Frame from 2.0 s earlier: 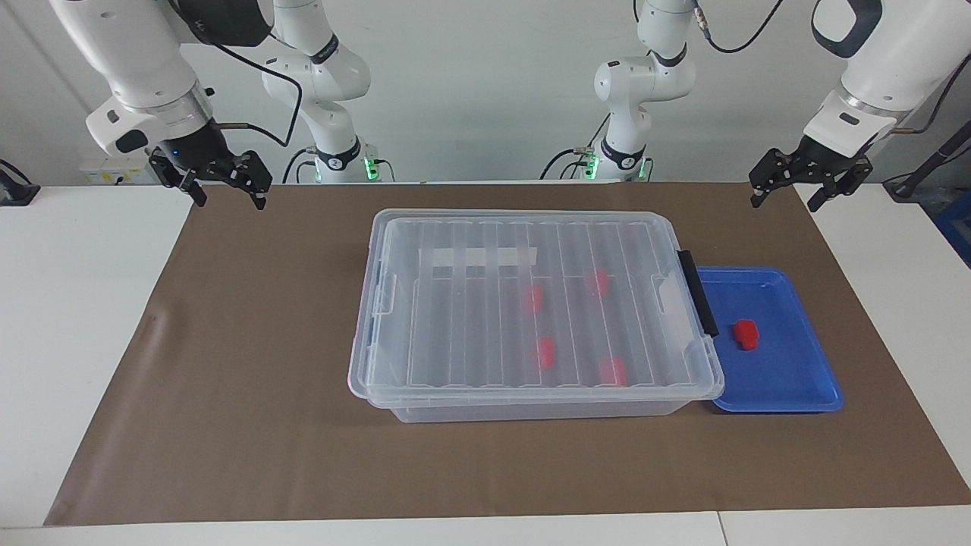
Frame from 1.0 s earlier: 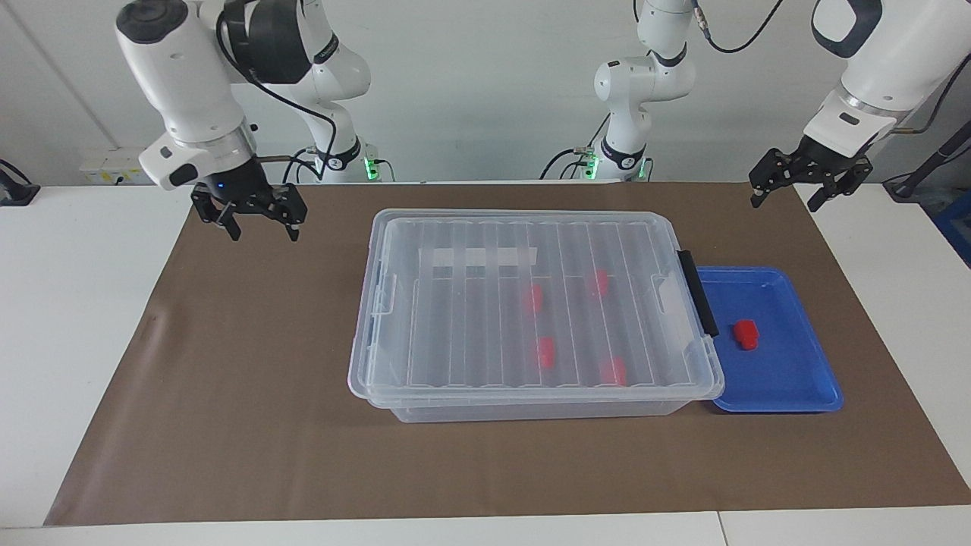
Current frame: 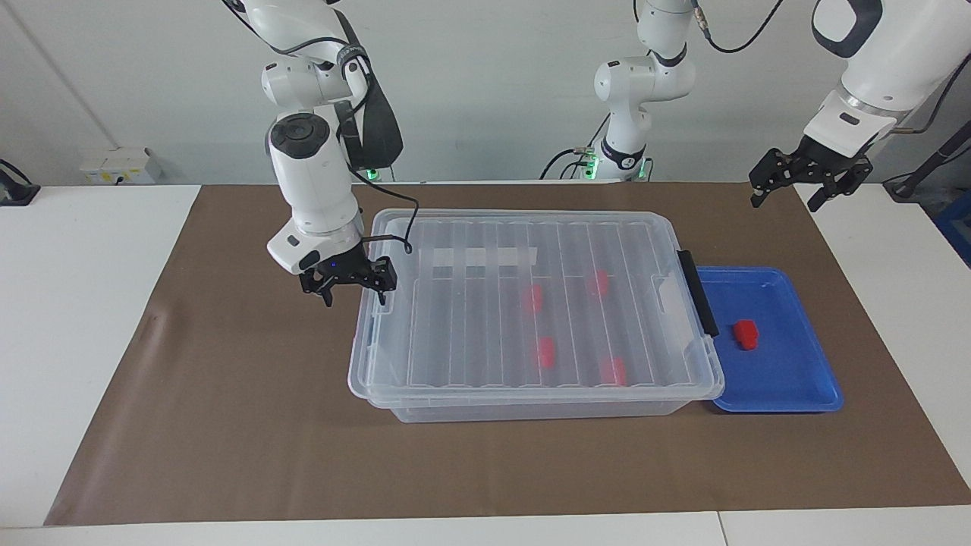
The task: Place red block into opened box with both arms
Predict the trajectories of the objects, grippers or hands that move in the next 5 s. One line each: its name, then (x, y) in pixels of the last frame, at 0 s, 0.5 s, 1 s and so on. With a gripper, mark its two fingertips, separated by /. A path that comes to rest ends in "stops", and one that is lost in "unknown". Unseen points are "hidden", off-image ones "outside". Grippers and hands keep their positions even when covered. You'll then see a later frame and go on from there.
clear plastic box lid: (532, 303) (528, 303) (507, 303) (478, 303) (454, 303) (435, 303) (419, 303) (400, 303) stops
robot's left gripper: (759, 202)/(812, 206) (759, 202)/(812, 206) (759, 202)/(812, 206) (759, 202)/(812, 206) (761, 202)/(814, 206) (764, 204)/(816, 207) (765, 243)/(817, 243) (758, 286)/(803, 284) (746, 299)/(788, 296) (735, 309)/(775, 306) (735, 326)/(775, 324)
robot's right gripper: (331, 303)/(380, 302) (318, 303)/(368, 304) (297, 303)/(347, 305) (269, 303)/(320, 305) (243, 302)/(296, 304) (226, 302)/(279, 303) (208, 301)/(263, 302) (189, 299)/(245, 301) (188, 298)/(243, 300) (193, 280)/(251, 281) (197, 220)/(253, 225)

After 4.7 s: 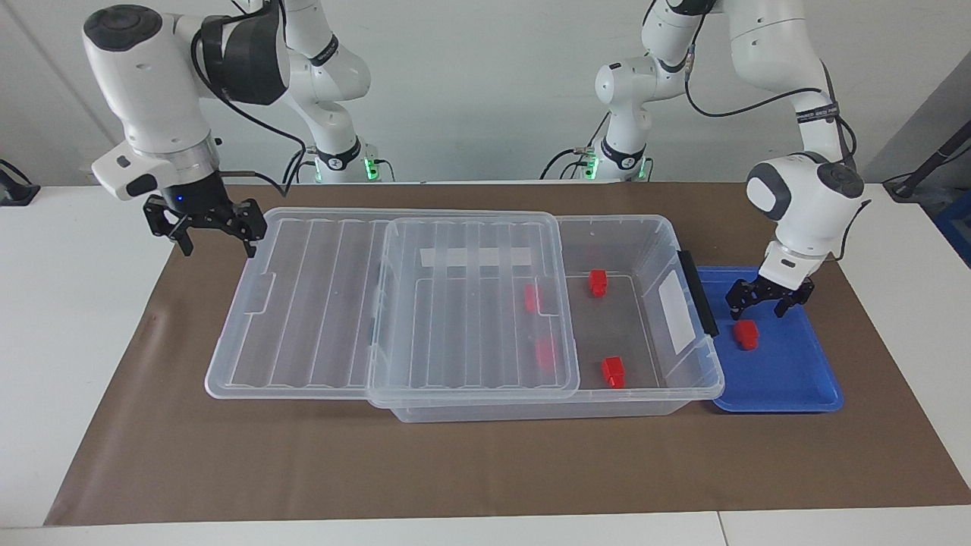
red block: (745, 334) (748, 334) (754, 331) (768, 312) (757, 276) (673, 280) (631, 303) (615, 317) (605, 328) stops
robot's left gripper: (738, 318)/(779, 315) (731, 330)/(769, 328) (740, 333)/(755, 332) (769, 307)/(785, 307) (739, 268)/(755, 265) (662, 274)/(677, 269) (621, 300)/(636, 297) (606, 316)/(620, 313) (594, 327)/(609, 325) (593, 330)/(607, 328) (585, 331)/(622, 325)
robot's right gripper: (192, 250)/(250, 253) (204, 213)/(258, 220) stops

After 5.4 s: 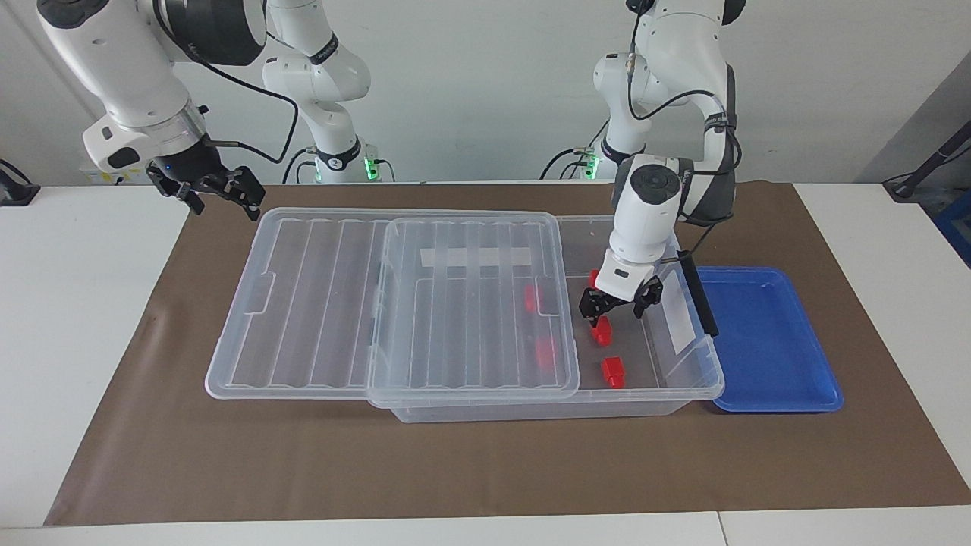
clear plastic box lid: (398, 303) (398, 303) (398, 303) (398, 303) (398, 303) (398, 303) (398, 303) (398, 303) (398, 303) (433, 305) (474, 304)
robot's left gripper: (595, 324)/(636, 316) (613, 301)/(657, 290) (679, 264)/(727, 252) (712, 228)/(762, 219) (723, 221)/(776, 217) (724, 213)/(777, 209) (727, 209)/(779, 206) (737, 208)/(788, 205) (739, 207)/(791, 204) (738, 205)/(790, 203) (729, 204)/(779, 205)
robot's right gripper: (202, 210)/(254, 216) (202, 210)/(254, 216) (201, 210)/(254, 217) (201, 211)/(253, 217) (201, 211)/(253, 217) (201, 214)/(251, 220) (195, 250)/(212, 249) (210, 306)/(210, 306) (230, 322)/(230, 322) (260, 325)/(261, 325) (300, 323)/(300, 323)

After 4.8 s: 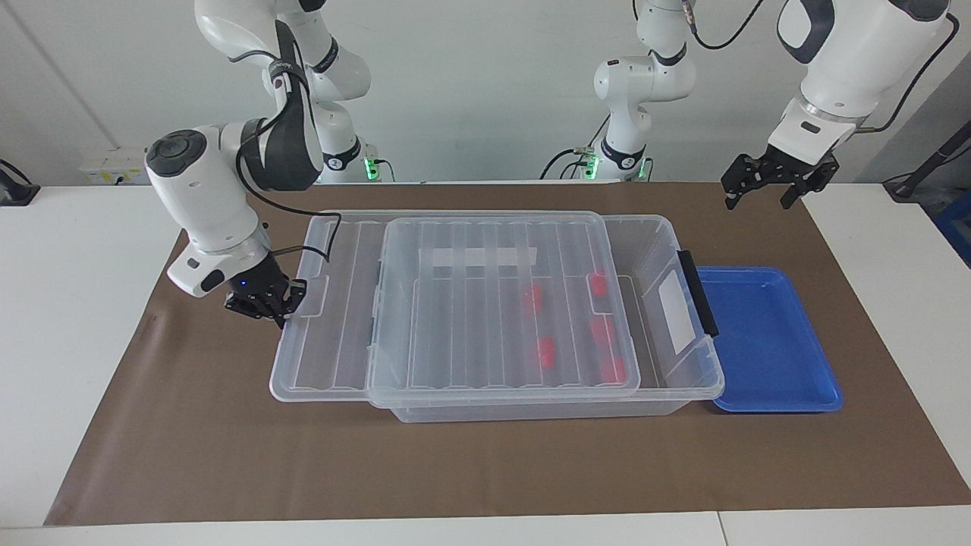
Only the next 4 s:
clear plastic box lid: (458, 305) (500, 303) (518, 303) (531, 303) stops
robot's right gripper: (286, 325)/(286, 325) (328, 320)/(328, 320) (347, 316)/(348, 316) (355, 315)/(356, 315) (316, 319)/(335, 317) (234, 274)/(288, 276) (204, 206)/(259, 211) stops

